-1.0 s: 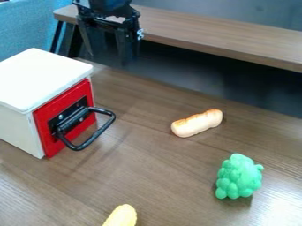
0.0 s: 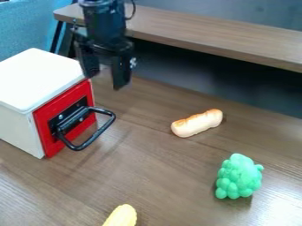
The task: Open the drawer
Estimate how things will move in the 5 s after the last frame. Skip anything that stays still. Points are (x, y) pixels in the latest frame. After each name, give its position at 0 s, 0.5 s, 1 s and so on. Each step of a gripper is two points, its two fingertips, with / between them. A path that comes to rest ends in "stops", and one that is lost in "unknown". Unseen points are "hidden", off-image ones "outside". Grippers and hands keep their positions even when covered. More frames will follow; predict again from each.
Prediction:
wooden drawer with red front: (40, 105) (40, 105) (40, 105) (40, 105) (40, 105) (42, 106) (54, 111) (65, 115) (77, 120) (81, 122) (84, 123)
black robot gripper: (92, 76)/(121, 88) (87, 90)/(116, 102) (88, 104)/(117, 116) (84, 118)/(112, 129) (83, 128)/(112, 141) (94, 136)/(122, 148) (111, 142)/(138, 155) (128, 148)/(154, 162) (146, 154)/(169, 170) (151, 159)/(175, 175) (154, 161)/(177, 178)

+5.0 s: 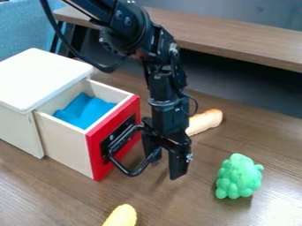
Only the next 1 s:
black robot gripper: (154, 161)/(177, 178) (154, 154)/(179, 171) (147, 122)/(175, 138)

